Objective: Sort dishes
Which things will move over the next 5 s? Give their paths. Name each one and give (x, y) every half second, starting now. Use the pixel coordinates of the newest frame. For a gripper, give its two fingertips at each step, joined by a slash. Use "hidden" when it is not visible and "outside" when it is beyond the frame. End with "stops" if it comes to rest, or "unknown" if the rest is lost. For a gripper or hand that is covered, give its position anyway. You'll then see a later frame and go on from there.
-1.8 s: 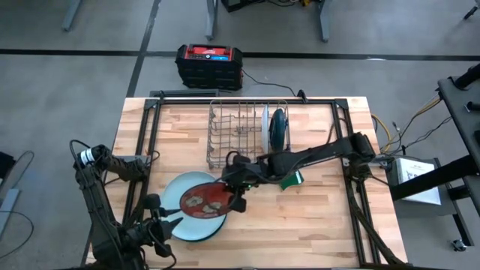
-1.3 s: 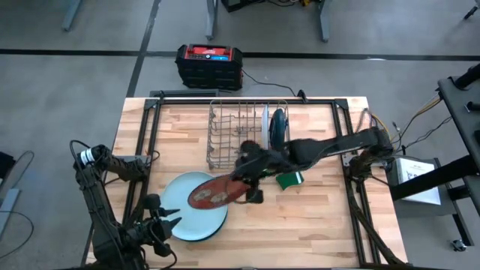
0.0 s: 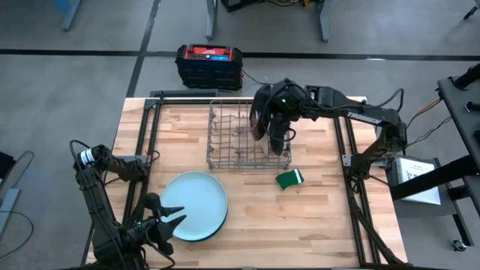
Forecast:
red floral plate: (259, 119) (262, 121) (261, 124) (259, 126) (258, 126) (254, 124) (250, 125) (248, 127) (247, 129) (246, 126) (244, 123)
robot's right gripper: (262, 107)/(262, 107) (262, 111)/(262, 111) (258, 116)/(257, 116) (255, 120)/(254, 120) (253, 123)/(253, 123) (254, 115)/(253, 115) (249, 118)/(249, 118) (248, 122)/(248, 122) (247, 124)/(246, 124) (248, 118)/(248, 118) (245, 114)/(244, 114)

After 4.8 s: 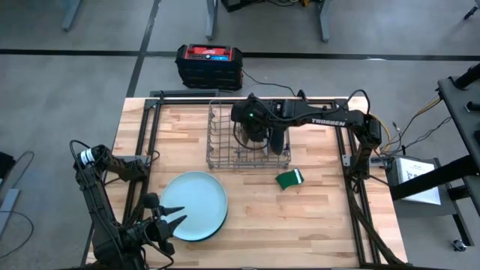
robot's right gripper: (246, 115)/(245, 115) (244, 110)/(243, 110) (241, 119)/(241, 119) (241, 121)/(241, 121) (241, 128)/(240, 128) (242, 128)/(239, 127) (245, 121)/(242, 120) (248, 116)/(244, 115) (248, 115)/(246, 113) (249, 113)/(247, 112) (259, 92)/(259, 90)

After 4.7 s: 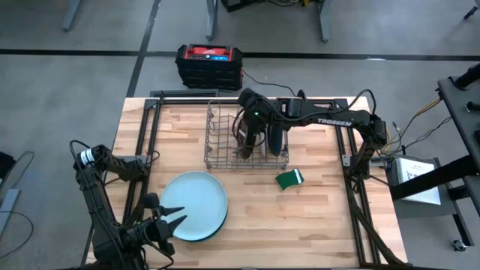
robot's left gripper: (184, 208)/(186, 215) (185, 208)/(187, 215) (186, 203)/(189, 209) (178, 210)/(181, 216) (179, 210)/(182, 216) (182, 214)/(185, 220) (188, 218)/(190, 224) (192, 217)/(195, 223) (194, 216)/(196, 222) (195, 214)/(197, 219) (196, 212)/(199, 218)
robot's right gripper: (253, 104)/(251, 103) (266, 87)/(267, 86) (276, 106)/(276, 106) (283, 135)/(283, 135) (273, 176)/(273, 176) (250, 199)/(251, 198) (232, 202)/(236, 197) (229, 195)/(236, 188) (226, 192)/(233, 186) (225, 193)/(231, 187) (222, 196)/(226, 191)

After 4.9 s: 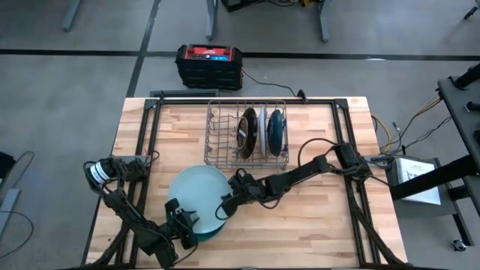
large light blue plate: (200, 200) (199, 200) (201, 192) (219, 150) (236, 108) (247, 84) (251, 86) (255, 93) (253, 98) stops
robot's left gripper: (196, 212)/(199, 218) (196, 213)/(199, 218) (196, 221)/(198, 228) (189, 226)/(191, 233) (189, 224)/(191, 230) (188, 224)/(190, 230) (192, 215)/(193, 222) (194, 212)/(196, 218) stops
robot's right gripper: (221, 197)/(226, 190) (223, 192)/(223, 192) (224, 190)/(224, 190) (238, 172)/(238, 172) (265, 112)/(265, 112) (272, 86)/(272, 86) (275, 81)/(275, 81) (276, 85)/(276, 85) (273, 90)/(273, 90) (270, 93)/(270, 93) (268, 93)/(268, 93)

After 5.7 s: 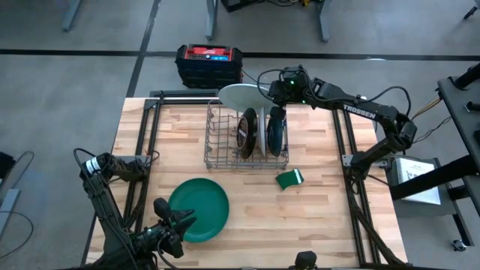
large light blue plate: (251, 99) (251, 98) (252, 99) (253, 99) (253, 99) (253, 98) (252, 98) (242, 103) (239, 106) stops
robot's right gripper: (268, 95)/(269, 91) (269, 94)/(271, 87) (273, 96)/(276, 87) (274, 96)/(278, 85) (277, 98)/(281, 86) (280, 100)/(283, 88) (282, 101)/(285, 90) (277, 98)/(280, 87) (277, 97)/(280, 87) (262, 106)/(263, 96) (253, 107)/(254, 97)

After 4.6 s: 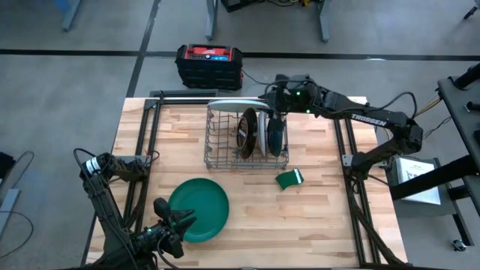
large light blue plate: (239, 106) (239, 106) (238, 102) (242, 100) (243, 103) (243, 103) (247, 100) stops
robot's right gripper: (258, 108)/(259, 99) (252, 107)/(254, 98) (254, 93)/(254, 93) (260, 84)/(260, 84) (257, 89)/(257, 89) (257, 92)/(258, 86) (264, 89)/(267, 78) (265, 88)/(269, 78) (266, 83)/(270, 77) (261, 91)/(263, 86) (266, 80)/(266, 79)

